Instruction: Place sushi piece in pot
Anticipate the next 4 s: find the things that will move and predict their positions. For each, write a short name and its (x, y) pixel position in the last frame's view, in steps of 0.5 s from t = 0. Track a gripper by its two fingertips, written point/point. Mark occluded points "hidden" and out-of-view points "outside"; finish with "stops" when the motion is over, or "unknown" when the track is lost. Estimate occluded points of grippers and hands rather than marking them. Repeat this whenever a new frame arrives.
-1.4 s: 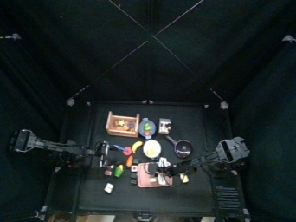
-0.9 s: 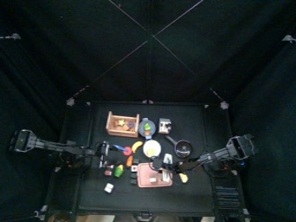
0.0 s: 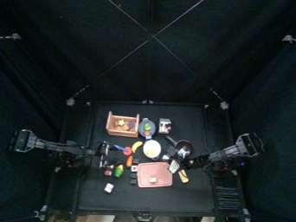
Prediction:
sushi piece: (165, 158) (165, 158) (165, 158) (165, 158) (165, 158) (165, 158) (164, 157) (162, 155) (153, 151)
robot's right gripper: (164, 162)/(167, 157) (162, 164)/(165, 159) (162, 164)/(165, 159) (163, 161)/(166, 157) (162, 160)/(165, 155) (161, 161)/(166, 154) (162, 160)/(165, 155) (160, 156)/(163, 151) (151, 151)/(154, 147)

